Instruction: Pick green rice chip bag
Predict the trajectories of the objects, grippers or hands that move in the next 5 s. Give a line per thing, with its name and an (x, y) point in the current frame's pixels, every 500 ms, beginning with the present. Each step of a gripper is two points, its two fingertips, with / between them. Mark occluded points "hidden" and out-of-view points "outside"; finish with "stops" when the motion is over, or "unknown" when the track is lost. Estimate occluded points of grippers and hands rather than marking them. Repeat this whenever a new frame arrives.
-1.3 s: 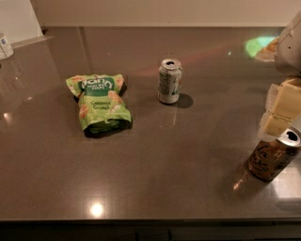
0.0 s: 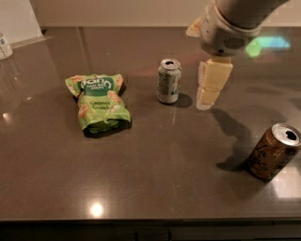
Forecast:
robot gripper: (187, 33)/(202, 109) (159, 38)/(186, 106) (132, 43)/(170, 104) (106, 50)/(156, 103) (88, 59)/(147, 103) (76, 65)/(139, 102) (72, 67)/(136, 101) (67, 68)/(133, 97) (61, 73)/(129, 94) (63, 83)/(127, 97) (66, 92)/(125, 100)

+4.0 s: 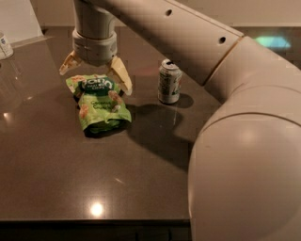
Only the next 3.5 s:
green rice chip bag: (99, 103) (99, 103) (99, 103) (98, 103) (94, 101) (89, 94) (81, 78) (75, 68)
robot gripper: (61, 73)/(129, 94) (63, 83)/(127, 97) (66, 92)/(125, 100) (71, 100)/(121, 104) (75, 99)/(115, 102) (72, 91)/(109, 96) (62, 76)/(103, 83) (56, 66)/(99, 74)

